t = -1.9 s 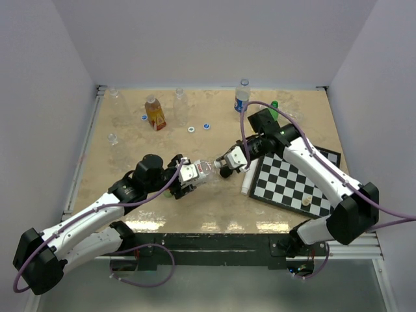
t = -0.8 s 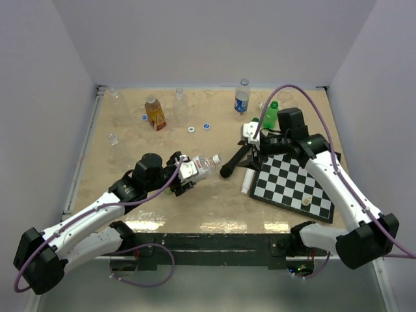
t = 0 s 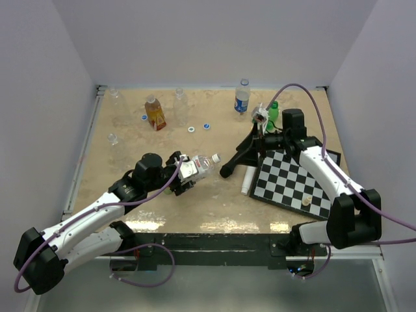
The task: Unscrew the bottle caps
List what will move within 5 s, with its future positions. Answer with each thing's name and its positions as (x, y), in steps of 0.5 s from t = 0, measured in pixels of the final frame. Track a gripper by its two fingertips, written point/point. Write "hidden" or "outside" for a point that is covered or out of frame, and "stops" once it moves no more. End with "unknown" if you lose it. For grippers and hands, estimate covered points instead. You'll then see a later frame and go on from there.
robot's right gripper: (234, 162)/(236, 149) (224, 168)/(224, 155) (221, 168)/(222, 156) (214, 166)/(214, 156) (214, 165)/(214, 156) (214, 163)/(215, 155) (215, 161)/(216, 157) (220, 164)/(218, 156) (222, 166)/(219, 159) (229, 168)/(224, 147) (235, 165)/(234, 145)

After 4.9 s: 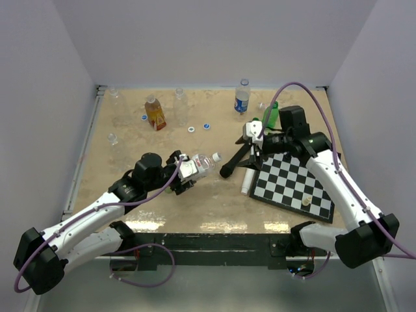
robot's right gripper: (236, 165)/(236, 144) (228, 163)/(228, 149) (227, 163)/(227, 150) (225, 165)/(225, 152) (217, 167)/(217, 157) (217, 159)/(217, 157) (219, 163)/(217, 158) (222, 163)/(219, 157) (225, 169)/(218, 154) (235, 167)/(231, 149) (232, 167)/(231, 150)

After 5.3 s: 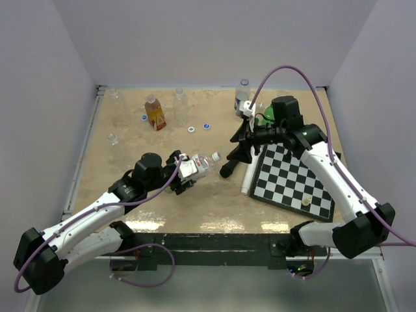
robot's right gripper: (227, 157)/(230, 141) (221, 149)/(227, 137) (214, 154)/(220, 143) (215, 155)/(220, 146) (215, 159)/(217, 155) (219, 160)/(218, 153) (220, 160)/(217, 153) (222, 164)/(218, 146) (228, 165)/(226, 142) (229, 167)/(228, 145) (228, 169)/(227, 148)

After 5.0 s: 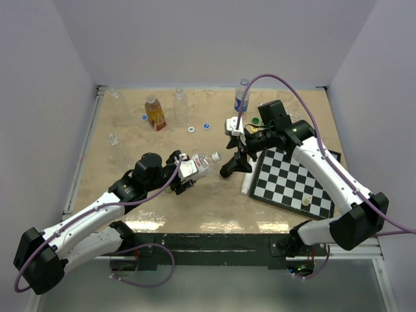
robot's right gripper: (228, 170)/(227, 148) (230, 170)/(229, 149) (231, 171)/(230, 151) (227, 171)/(225, 154) (219, 166)/(218, 152) (216, 164)/(215, 156) (218, 163)/(217, 157) (223, 160)/(220, 153) (224, 161)/(220, 155) (224, 161)/(220, 155) (228, 164)/(221, 153)

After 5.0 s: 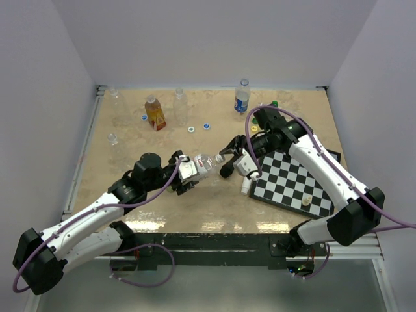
robot's right gripper: (227, 164)/(221, 154) (238, 167)/(232, 149) (235, 176)/(230, 158) (234, 170)/(231, 154) (233, 168)/(230, 152) (231, 161)/(231, 146) (223, 153)/(226, 140) (217, 157)/(221, 147) (216, 157)/(218, 153) (219, 158)/(219, 152) (226, 163)/(222, 156)

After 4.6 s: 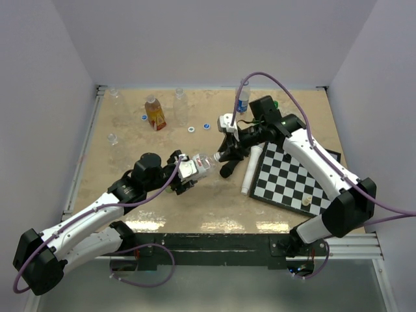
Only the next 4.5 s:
robot's right gripper: (220, 159)/(219, 152) (226, 163)/(222, 157) (225, 164)/(221, 158) (228, 168)/(221, 156) (239, 175)/(227, 152) (235, 171)/(234, 147) (228, 163)/(232, 146) (216, 160)/(220, 150) (217, 158)/(217, 155) (222, 162)/(220, 155)

